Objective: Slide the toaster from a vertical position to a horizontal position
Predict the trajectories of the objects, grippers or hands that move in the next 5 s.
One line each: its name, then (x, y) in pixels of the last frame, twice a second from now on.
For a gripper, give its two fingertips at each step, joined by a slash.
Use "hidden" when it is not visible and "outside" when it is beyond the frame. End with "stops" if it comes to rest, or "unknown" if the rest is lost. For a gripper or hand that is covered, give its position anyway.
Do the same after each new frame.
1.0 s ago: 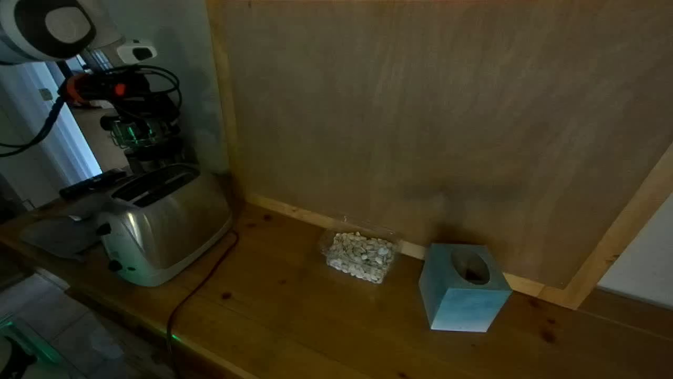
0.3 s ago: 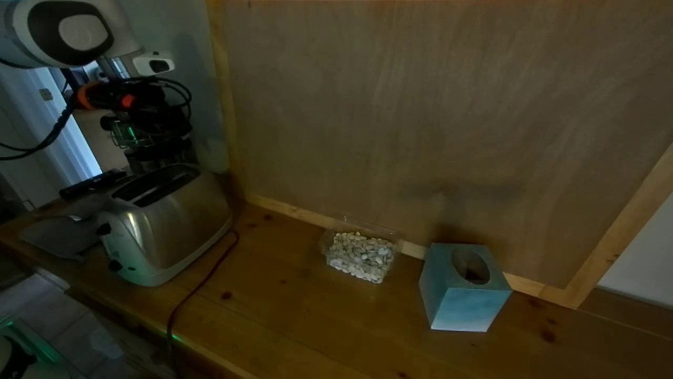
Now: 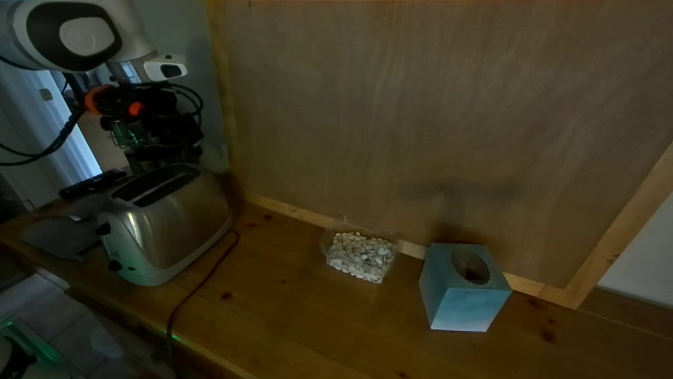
stainless steel toaster: (164, 224) (164, 224) (164, 224) (165, 225) (169, 228) (175, 225) (180, 228) (182, 230) (186, 229) (197, 229) (207, 231)
gripper: (197, 154)/(172, 148) (200, 174)/(171, 168) (203, 188)/(172, 182) (202, 199)/(175, 193) (197, 204)/(187, 200) (196, 206)/(190, 201) (191, 217)/(190, 209) (185, 222)/(186, 214) (186, 223)/(187, 215) (188, 228)/(194, 218) (186, 229)/(196, 219)

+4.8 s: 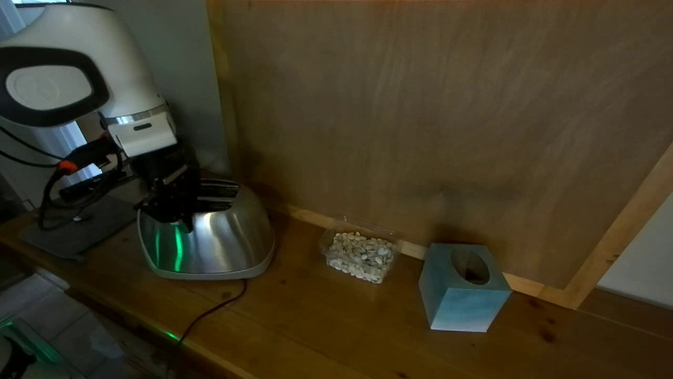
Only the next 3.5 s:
gripper: (188, 229)/(196, 219) (182, 229)/(194, 220) (177, 226)/(191, 218) (175, 228)/(190, 220) (177, 230)/(192, 222) (174, 231)/(200, 217) (164, 219)/(206, 196) (172, 197)/(202, 171)

